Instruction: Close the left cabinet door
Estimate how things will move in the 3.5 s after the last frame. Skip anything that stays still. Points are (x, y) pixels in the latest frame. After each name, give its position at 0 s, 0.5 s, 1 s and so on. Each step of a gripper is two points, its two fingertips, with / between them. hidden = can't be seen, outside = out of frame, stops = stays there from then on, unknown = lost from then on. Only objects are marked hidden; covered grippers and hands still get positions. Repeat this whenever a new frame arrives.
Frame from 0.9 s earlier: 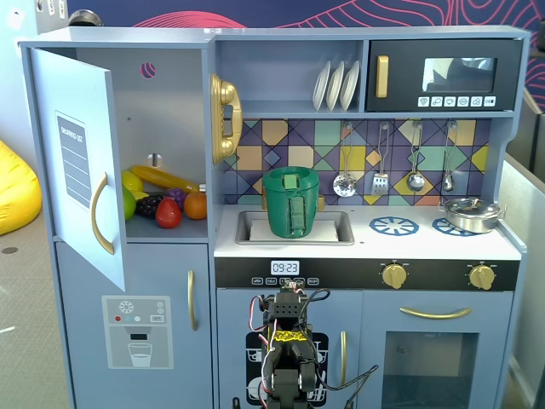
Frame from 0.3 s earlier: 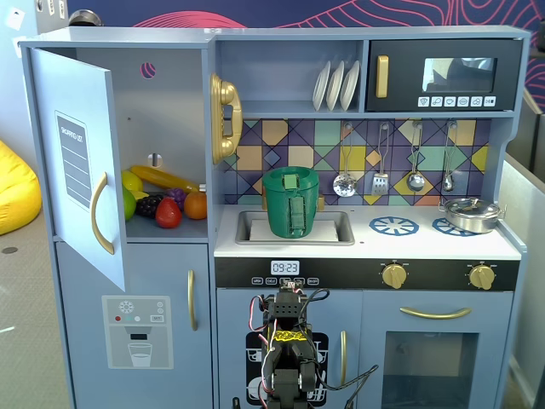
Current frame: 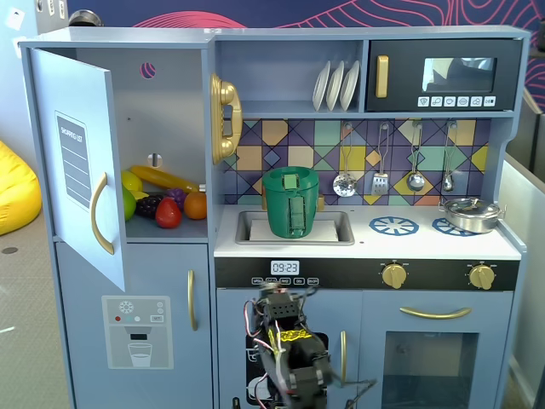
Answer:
blue cabinet door with shopping list: (79, 159) (79, 159) (79, 159) (90, 157) (106, 151) (122, 144) stops
black robot gripper: (267, 343)/(267, 337) (159, 337)/(165, 328) (99, 309)/(101, 299) (90, 280)/(94, 268) (114, 241)/(122, 230) (158, 220)/(168, 213) (215, 278)/(221, 272) (274, 329)/(275, 323)

